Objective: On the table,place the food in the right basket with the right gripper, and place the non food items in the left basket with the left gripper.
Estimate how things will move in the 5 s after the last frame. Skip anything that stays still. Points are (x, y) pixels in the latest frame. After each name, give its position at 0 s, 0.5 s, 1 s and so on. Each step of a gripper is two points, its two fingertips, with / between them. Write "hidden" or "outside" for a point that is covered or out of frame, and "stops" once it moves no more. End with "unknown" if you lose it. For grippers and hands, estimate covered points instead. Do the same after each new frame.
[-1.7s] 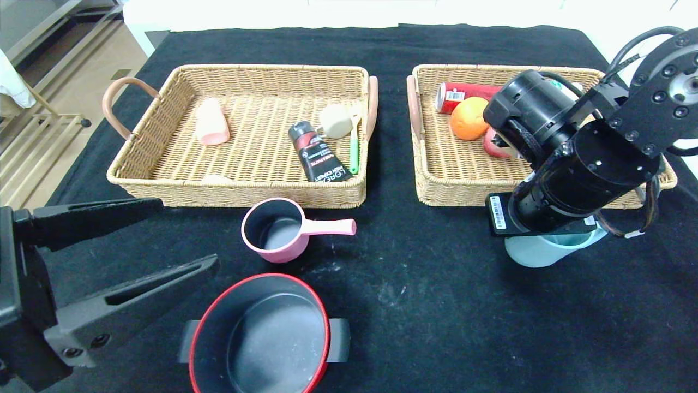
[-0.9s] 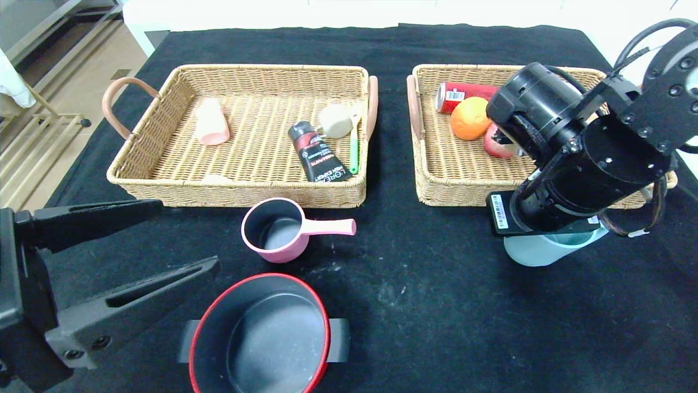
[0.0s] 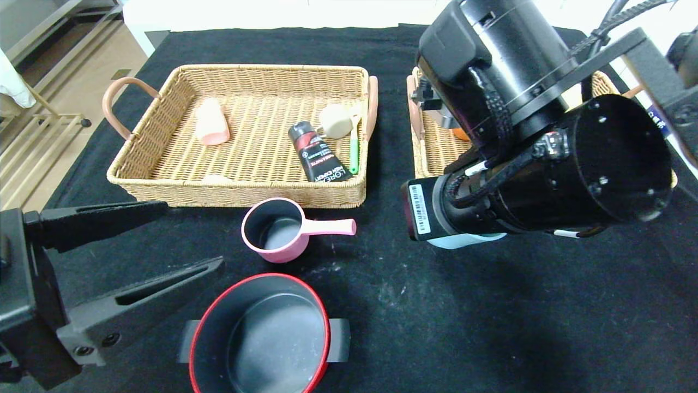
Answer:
light blue mug: (471, 211) (438, 215) (408, 220) stops
robot's left gripper: (165, 209)/(214, 267) (162, 206)/(211, 265) (155, 202)/(204, 261) (150, 199)/(199, 258) (147, 199)/(196, 259) (153, 202)/(202, 261) (163, 205)/(216, 257) (152, 228)/(213, 272) (142, 215)/(205, 254) (147, 212)/(212, 248) (159, 212)/(229, 224)
robot's right gripper: (428, 213)/(436, 212) (389, 223)/(397, 221) (383, 223)/(390, 222) (379, 225)/(394, 223) (364, 218)/(413, 212) (371, 186)/(442, 179) (400, 212)/(469, 190) (496, 259)/(534, 211) (531, 285)/(559, 223) (544, 285)/(570, 224) (569, 280)/(593, 216)

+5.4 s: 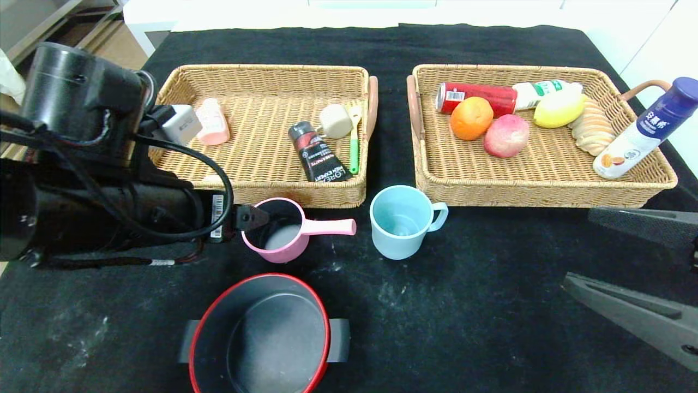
small pink saucepan: (287, 229) (287, 229) (287, 229) (287, 231) (287, 231) (285, 228) (276, 202) (261, 156) (254, 125) (254, 106) (264, 114)
robot's left gripper: (191, 215)/(258, 217) (213, 216)/(275, 216) (228, 222)/(275, 223) (250, 225)/(255, 225) (250, 226)/(255, 226) (248, 226)/(253, 226) (240, 205)/(245, 205) (213, 141)/(219, 141) (205, 98)/(210, 97) (213, 110)/(217, 109) (199, 117)/(231, 108)
robot's right gripper: (571, 278)/(595, 215) (570, 277)/(594, 214) (569, 275)/(594, 214) (563, 276)/(589, 216) (558, 278)/(585, 219) (556, 280)/(583, 221) (554, 281)/(581, 221) (553, 280)/(580, 221) (554, 277)/(582, 219) (559, 270)/(588, 213) (561, 268)/(589, 212)

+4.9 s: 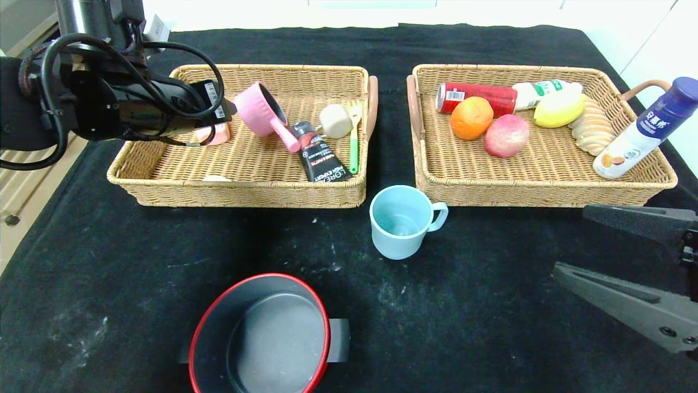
robot's left gripper: (203, 116)/(229, 108) (188, 121)/(234, 109) (202, 154)/(263, 145) (258, 164)/(326, 161) (327, 182)/(399, 189) (337, 200)/(406, 208) (343, 204)/(410, 212) (346, 206)/(411, 214) (345, 211)/(409, 219) (354, 212)/(398, 217) (372, 215)/(378, 216)
robot's right gripper: (561, 267)/(589, 211) (560, 269)/(589, 212) (561, 265)/(590, 210) (562, 262)/(592, 208) (565, 260)/(594, 206) (565, 257)/(595, 204) (560, 258)/(591, 206) (554, 257)/(586, 207) (555, 251)/(589, 203) stops

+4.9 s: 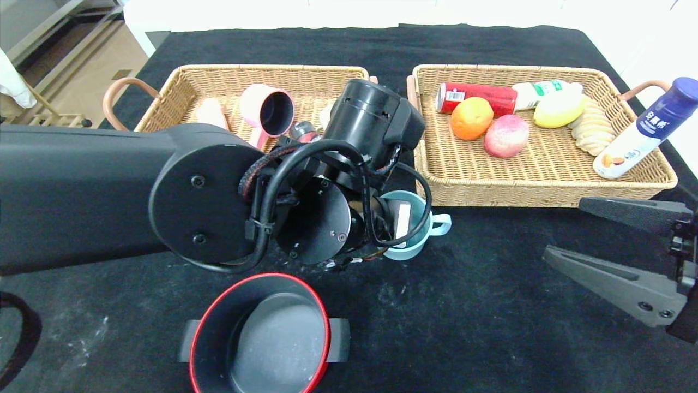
light blue mug: (405, 225) (404, 225) (400, 224) (363, 188) (325, 152) (266, 105) (224, 93) (214, 95) (215, 99) (225, 124) (237, 150)
robot's left gripper: (372, 215)/(379, 216) (371, 217)/(378, 218) (368, 216)/(374, 217) (343, 192)/(351, 193) (301, 153)/(308, 152) (239, 114)/(245, 112) (184, 101)/(191, 100) (177, 89)/(184, 88) (186, 102)/(192, 101) (174, 107)/(206, 103) (158, 110)/(212, 103)
robot's right gripper: (552, 250)/(586, 203) (549, 252)/(583, 205) (545, 254)/(579, 207) (540, 257)/(574, 210) stops

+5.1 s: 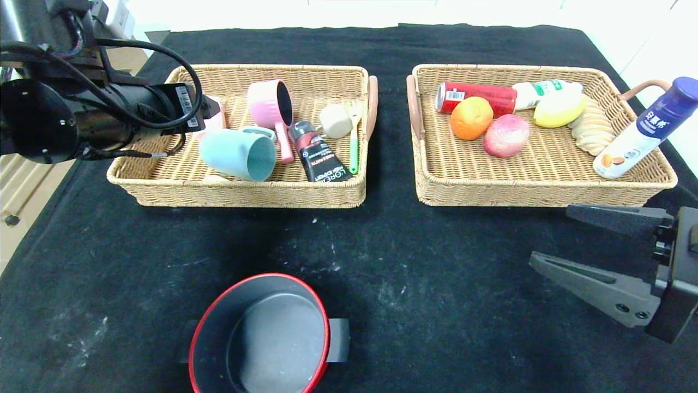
red pot with grey handles: (262, 338) (262, 338) (262, 338) (262, 338) (262, 338) (262, 338) (262, 338) (268, 341) (281, 338) stops
robot's left gripper: (156, 112)/(212, 105) (171, 178)/(239, 177) (160, 234)/(229, 247) (167, 286)/(233, 313) (195, 288)/(257, 320) (215, 293)/(274, 323) (220, 294)/(277, 324) (238, 304)/(258, 314) (245, 309)/(251, 311) stops

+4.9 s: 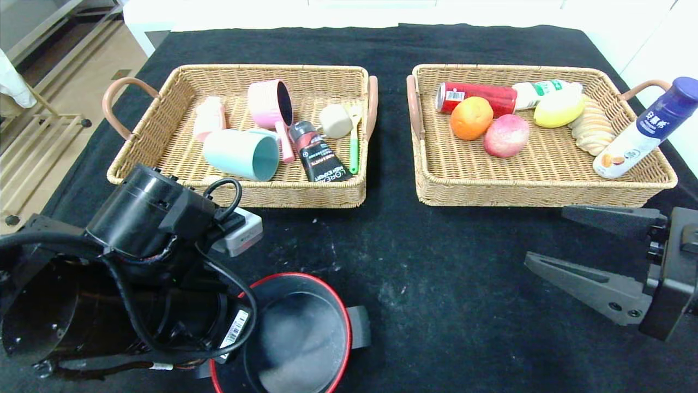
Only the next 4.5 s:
red pot with grey handles: (281, 338) (269, 332) (241, 253) (212, 168) (180, 96) (158, 70) (158, 70) (166, 82) (178, 130) (179, 131)
robot's left gripper: (243, 309)/(249, 312) (231, 301)/(237, 304) (221, 227)/(227, 228) (178, 149)/(185, 149) (125, 109)/(131, 108) (103, 87)/(109, 86) (112, 86)/(118, 85) (119, 95)/(124, 94) (105, 101)/(142, 91) (106, 118)/(162, 105)

